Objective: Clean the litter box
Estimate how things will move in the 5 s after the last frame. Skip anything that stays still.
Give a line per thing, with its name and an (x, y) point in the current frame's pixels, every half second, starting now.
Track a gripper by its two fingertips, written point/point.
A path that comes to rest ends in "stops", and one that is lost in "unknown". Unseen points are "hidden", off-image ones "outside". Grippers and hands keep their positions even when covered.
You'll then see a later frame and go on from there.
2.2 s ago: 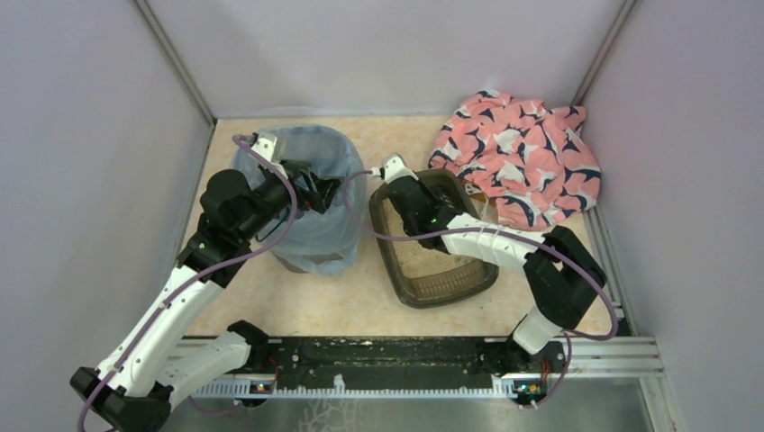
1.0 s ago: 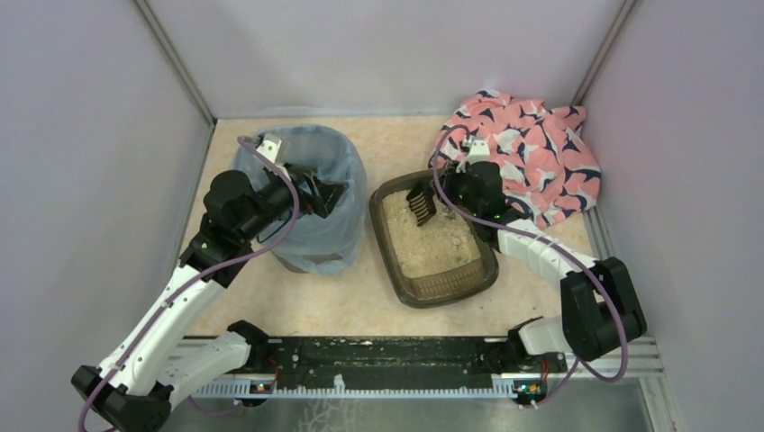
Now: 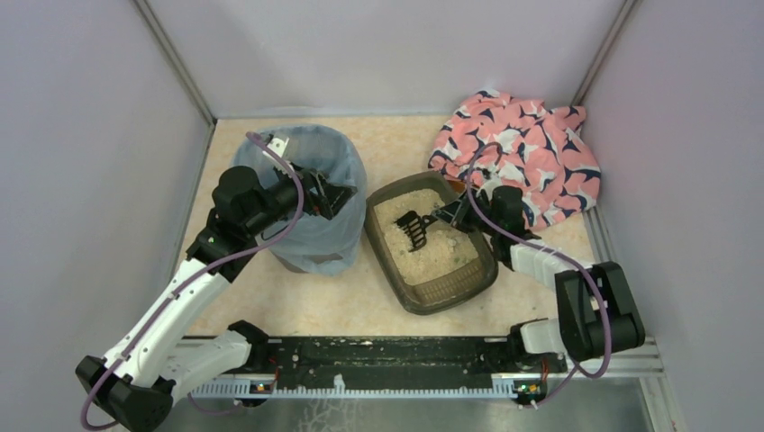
black slotted litter scoop: (429, 223) (440, 215) (446, 214) (444, 215) (447, 213) (447, 215) (445, 219) (448, 219) (449, 218) (447, 188) (429, 151)
robot's left gripper: (328, 173)/(355, 186) (328, 173)/(355, 186) (330, 173)/(357, 186) (336, 169)/(362, 181) (336, 168)/(362, 179) (338, 167)/(364, 179) (340, 168)/(365, 180) (339, 168)/(365, 181) (339, 170)/(365, 183) (328, 166)/(355, 181) (256, 160)/(296, 162)
robot's right gripper: (433, 212)/(434, 213) (453, 203)/(454, 204) (466, 200)/(466, 201) (467, 207)/(467, 207) (467, 202)/(467, 203) (470, 206)/(470, 207) (470, 209)/(470, 210) (468, 209)/(469, 210) (468, 211)/(468, 212) (476, 187)/(477, 188) (464, 133)/(464, 134)

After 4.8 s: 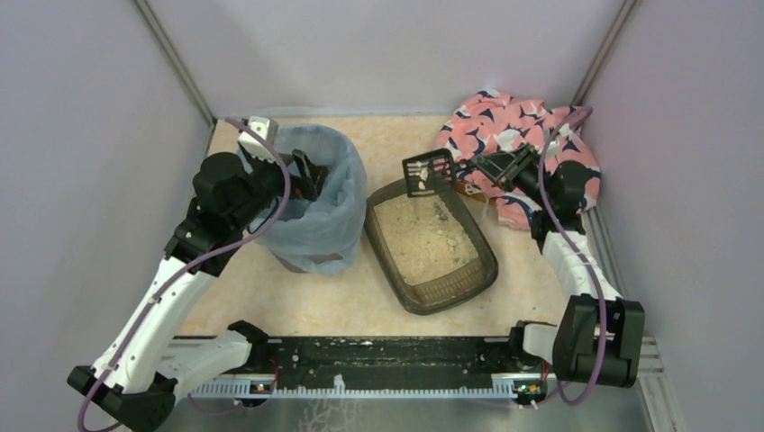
black slotted litter scoop: (446, 169) (409, 129) (344, 129) (332, 157) (326, 157) (313, 132) (332, 121) (406, 150) (443, 216) (452, 222) (454, 222)
robot's left gripper: (292, 156)/(327, 164) (245, 168)/(286, 169) (272, 173)/(308, 182) (301, 163)/(326, 176) (282, 158)/(293, 171) (258, 140)/(268, 155) (226, 130)/(225, 131) (219, 117)/(217, 118) (243, 118)/(240, 122) (252, 117)/(254, 128) (253, 117)/(255, 128)
robot's right gripper: (472, 159)/(473, 159) (433, 113)/(433, 114) (362, 105)/(363, 105) (337, 133)/(338, 132) (325, 140)/(327, 139) (313, 119)/(314, 117) (335, 104)/(337, 102) (424, 129)/(427, 128) (447, 204)/(449, 203) (455, 205)/(457, 204) (456, 209)/(458, 208)

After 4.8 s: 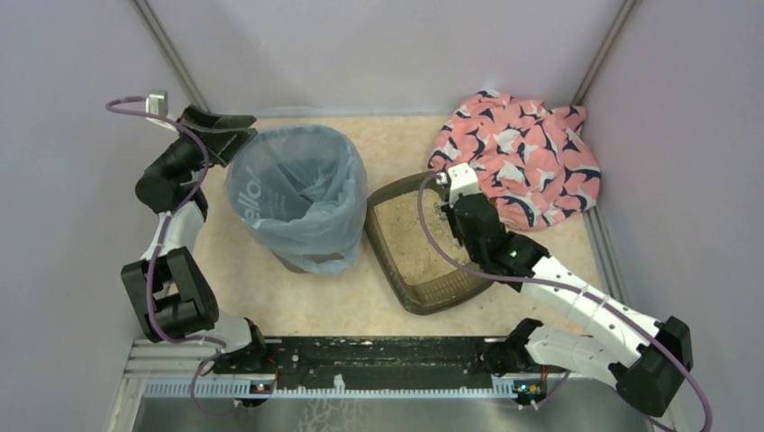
black slotted litter scoop: (454, 222) hidden (437, 227) (439, 217) (431, 215) (425, 216) (436, 216) (454, 205) (449, 210) (453, 207) (454, 204)
robot's left gripper: (253, 117)/(255, 128) (253, 117)/(254, 128) (254, 118)/(255, 129) (258, 120)/(258, 130) (261, 120)/(261, 131) (262, 120)/(263, 132) (263, 121)/(264, 133) stops
robot's right gripper: (456, 206)/(458, 205) (453, 214)/(455, 213) (439, 219)/(441, 218) (438, 197)/(440, 197) (438, 198)/(440, 197) (432, 202)/(433, 202) (451, 201)/(452, 202) (475, 192)/(475, 193) stops

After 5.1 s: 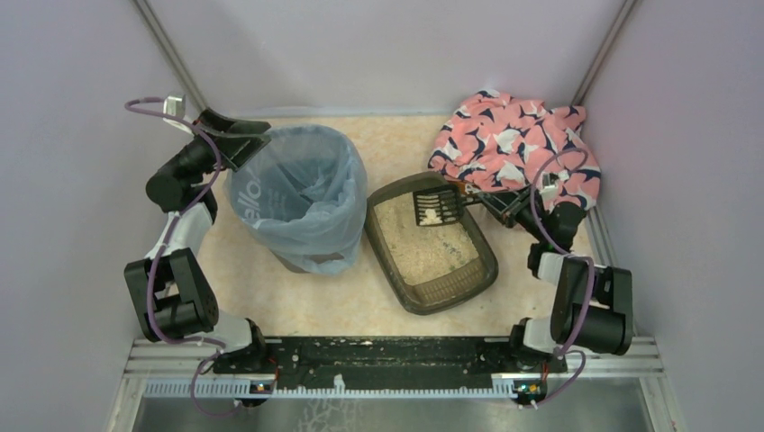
black slotted litter scoop: (455, 203) (452, 204) (450, 204) (451, 202) (450, 204) (442, 150) (389, 140) (339, 155) (372, 130) (430, 129) (454, 179)
robot's right gripper: (478, 194)/(478, 194) (475, 195)/(475, 196) (474, 194)/(474, 195) (476, 190)/(476, 190) (474, 195)/(474, 196) (467, 140)/(467, 141) (391, 92)/(391, 92) (325, 133)/(327, 132) (356, 108)/(358, 106) (457, 114)/(460, 114) (444, 177)/(446, 176)

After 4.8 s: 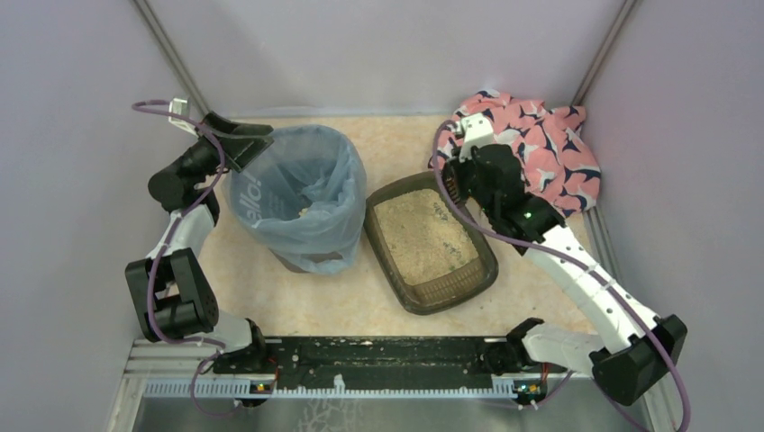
black slotted litter scoop: (454, 179) hidden hidden hidden (430, 207) (444, 207) (443, 207) (441, 214) (447, 220) stops
robot's right gripper: (455, 165)/(458, 164) (431, 196)/(433, 195) (434, 207)/(435, 206) (427, 216)/(429, 215) (432, 196)/(434, 195) (443, 190)/(445, 190) (449, 193)/(451, 193) (443, 206)/(444, 206) (458, 210)/(459, 211) (464, 212)/(465, 212) (465, 212)/(465, 213)

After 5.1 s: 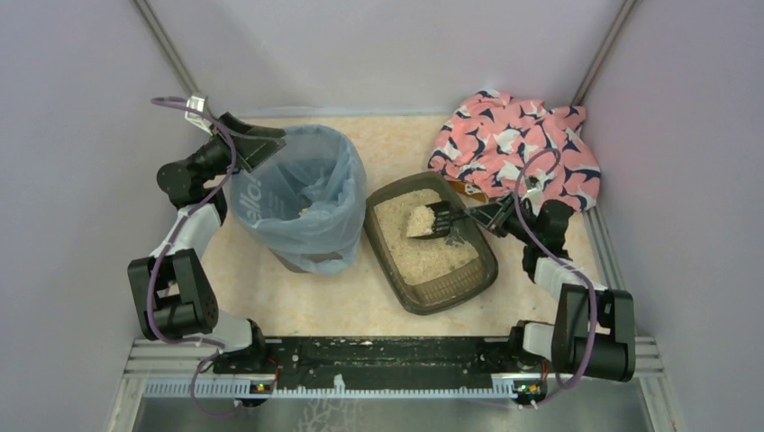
black slotted litter scoop: (449, 217) (450, 215) (456, 210) (451, 209) (448, 210) (452, 209) (455, 209) (454, 210) (449, 216) (451, 214) (460, 177)
robot's right gripper: (467, 209)/(468, 210) (472, 209)/(473, 210) (479, 205)/(479, 206) (476, 205)/(476, 206) (473, 208)/(473, 209) (476, 206)/(476, 207) (479, 207)/(479, 207) (479, 207)/(479, 207) (473, 213)/(473, 213) (476, 212)/(477, 212) (485, 169)/(486, 169)

